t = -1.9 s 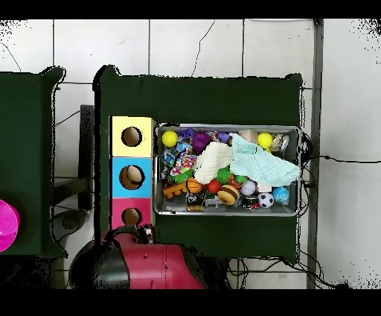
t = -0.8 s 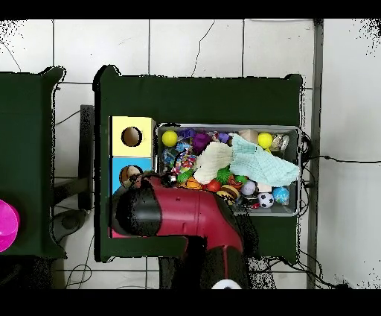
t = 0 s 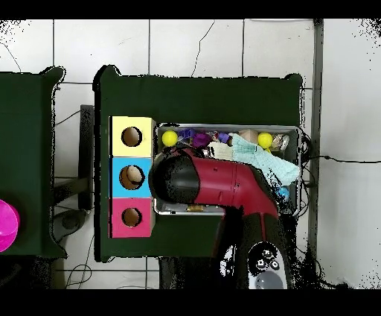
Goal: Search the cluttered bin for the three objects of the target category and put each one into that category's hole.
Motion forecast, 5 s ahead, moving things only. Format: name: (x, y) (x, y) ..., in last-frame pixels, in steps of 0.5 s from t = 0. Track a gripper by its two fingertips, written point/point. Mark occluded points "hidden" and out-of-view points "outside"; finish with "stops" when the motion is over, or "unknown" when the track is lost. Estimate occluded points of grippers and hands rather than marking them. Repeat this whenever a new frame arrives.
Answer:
gripper: (185, 147)/(199, 146) (176, 140)/(189, 138) (168, 138)/(180, 136) (170, 145)/(182, 142) (182, 149)/(194, 147) (185, 152)/(196, 150) (179, 142)/(190, 141) (171, 138)/(182, 136) (163, 136)/(174, 134) (167, 135)/(178, 133) (177, 130)/(188, 128)

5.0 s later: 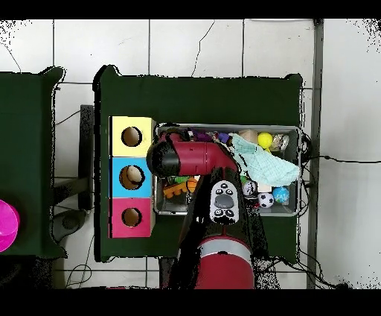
green spiky ball: (182, 172) (181, 173) (180, 174) (179, 174) (180, 173) (180, 174) (180, 174) (180, 174) (177, 179) stops
gripper: (177, 130)/(188, 128) (185, 134)/(196, 132) (187, 138)/(197, 137) (184, 136)/(195, 135) (182, 130)/(193, 129) (178, 126)/(189, 124) (176, 136)/(187, 133) (177, 143)/(188, 140) (178, 150)/(189, 148) (183, 147)/(191, 145) (185, 145)/(190, 144)

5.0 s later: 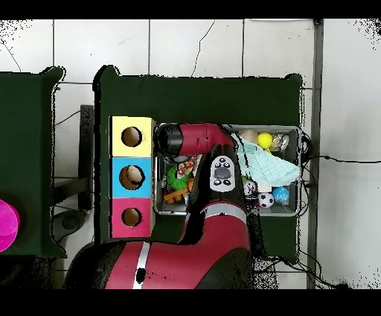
crushed blue plastic bottle: hidden hidden hidden hidden hidden hidden hidden (168, 161) (170, 163) (170, 165) (157, 166)
polka-dot cloth: (187, 166) (185, 168) hidden hidden hidden hidden hidden hidden hidden (155, 252) (155, 252)
gripper: (185, 145)/(190, 144) (181, 146)/(187, 144) (173, 140)/(179, 138) (171, 132)/(178, 130) (168, 146)/(175, 145) (154, 168)/(161, 167) (155, 177)/(161, 177) (159, 160)/(166, 159) (176, 154)/(182, 154) (173, 164)/(180, 164) (157, 163)/(165, 162)

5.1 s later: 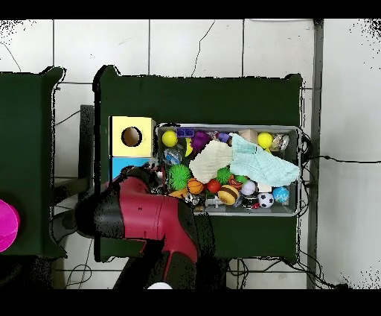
crushed blue plastic bottle: (154, 166) (133, 167) (126, 169) (129, 170) (130, 171) (131, 170) stops
gripper: (156, 162)/(164, 162) (136, 160)/(144, 160) (126, 162)/(133, 163) (128, 163)/(136, 164) (130, 164)/(137, 166) (127, 164)/(139, 166) (126, 165)/(138, 166) (127, 166)/(139, 168) (130, 171)/(141, 173) stops

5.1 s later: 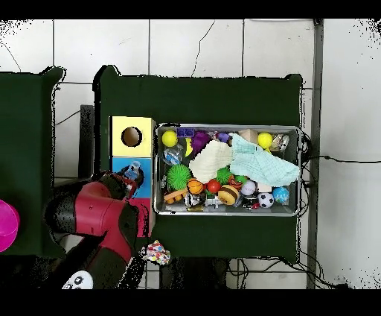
crushed blue plastic bottle: (133, 171) (134, 171) (142, 174) (142, 170) (143, 168) (139, 168) (121, 179) (114, 184) (125, 180) (134, 183) (137, 189)
gripper: (130, 171)/(141, 175) (131, 171)/(141, 176) (140, 172)/(150, 177) (142, 166)/(152, 172) (145, 161)/(154, 170) (142, 162)/(152, 170) (128, 170)/(139, 176) (112, 180)/(124, 184) (129, 172)/(140, 177) (138, 175)/(149, 181) (140, 182)/(151, 187)

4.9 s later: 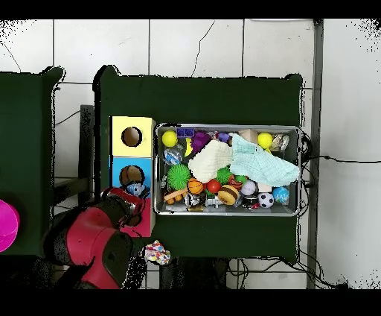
crushed blue plastic bottle: (136, 189) (144, 190) (144, 187) (142, 186) (142, 186) (143, 186) (142, 184) (139, 176) (134, 167) (136, 166) (138, 167)
gripper: (138, 182)/(149, 187) (147, 182)/(158, 187) (148, 179)/(158, 185) (145, 177)/(156, 183) (146, 178)/(156, 184) (147, 178)/(156, 185) (146, 176)/(156, 183) (144, 167)/(154, 175) (136, 156)/(146, 164) (139, 157)/(149, 164) (142, 159)/(151, 166)

